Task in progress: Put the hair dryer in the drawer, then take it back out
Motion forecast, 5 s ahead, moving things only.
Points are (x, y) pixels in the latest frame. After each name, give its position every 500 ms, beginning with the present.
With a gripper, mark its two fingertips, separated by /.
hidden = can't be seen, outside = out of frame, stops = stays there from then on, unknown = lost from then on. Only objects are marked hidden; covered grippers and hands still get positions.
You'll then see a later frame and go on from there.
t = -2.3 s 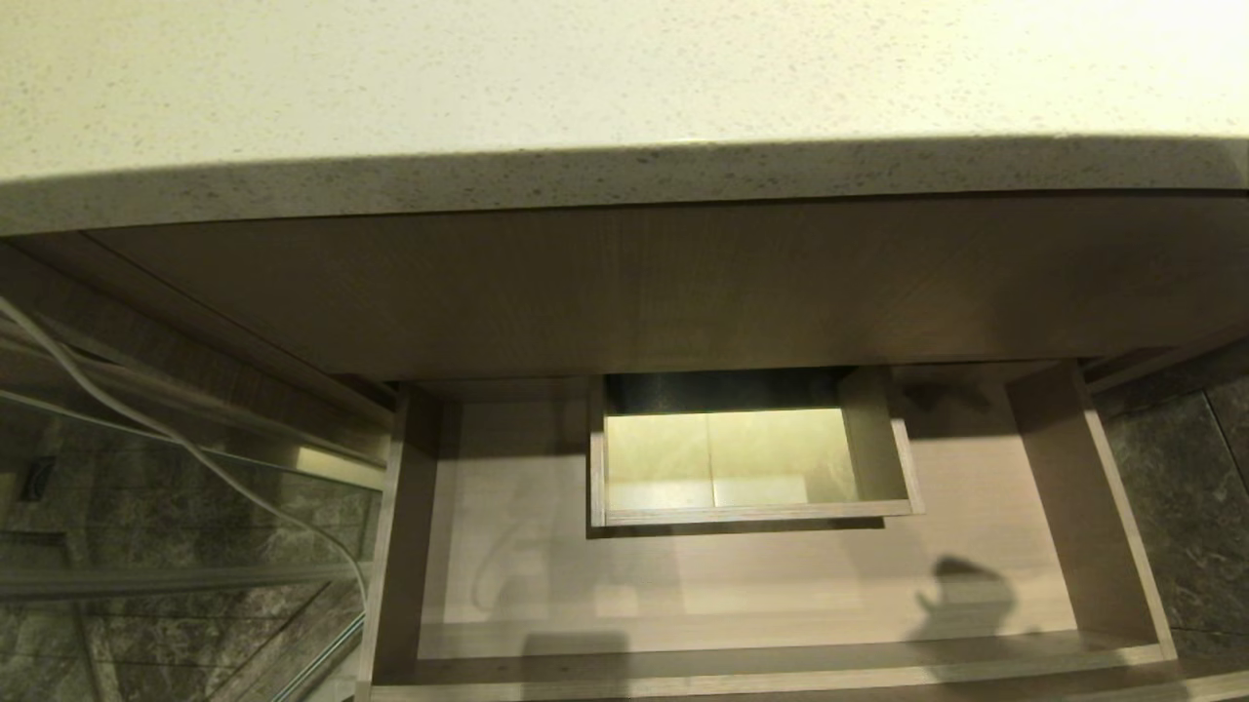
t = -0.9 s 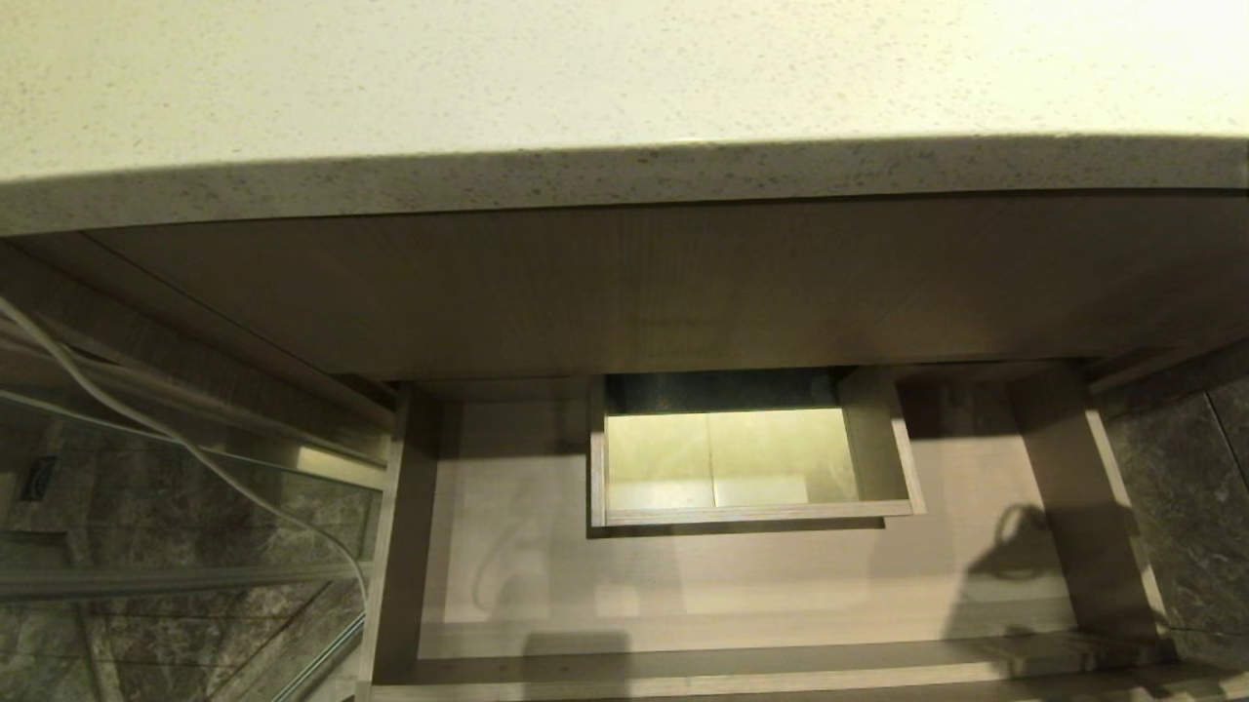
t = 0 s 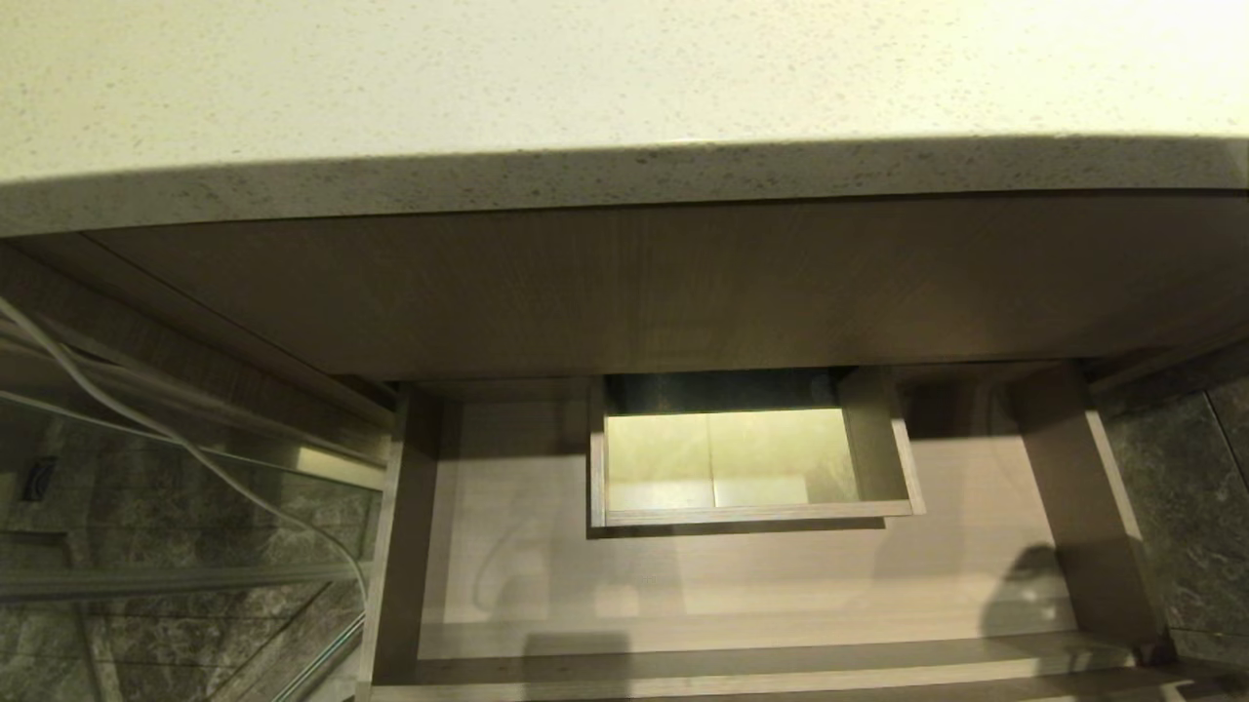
wooden drawer: (765, 550) (765, 550) (765, 550) (765, 550) (765, 548) (763, 535) (758, 504) (753, 468) (749, 437) (748, 428) (750, 442)
robot's right gripper: outside outside outside outside outside outside (1243, 633)/(1246, 632) (1215, 577)/(1218, 576) (1234, 510)/(1237, 509) outside outside

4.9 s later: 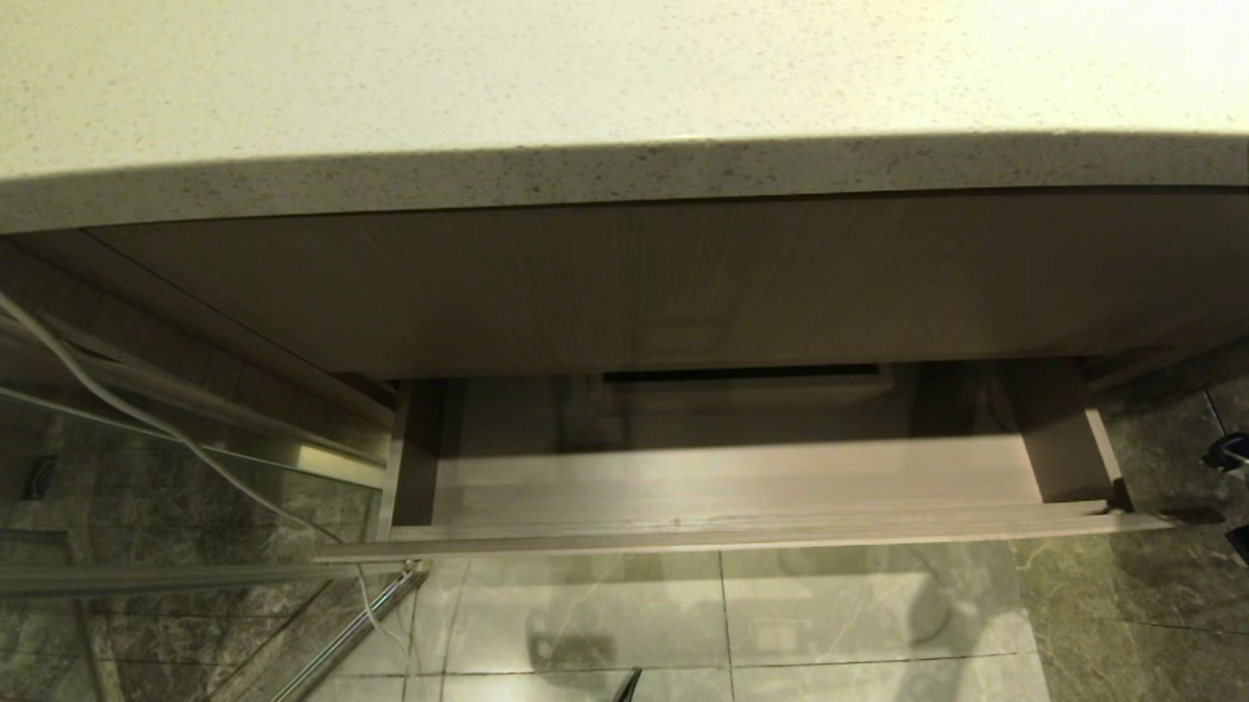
wooden drawer: (749, 441) (751, 453) (747, 426) (743, 398) (742, 378) stops
robot's right gripper: outside (1216, 530)/(1218, 530) (1173, 493)/(1175, 492) (1172, 422)/(1175, 421) (1194, 401)/(1196, 400) (1207, 411)/(1209, 410) (1227, 455)/(1230, 454) outside outside outside outside

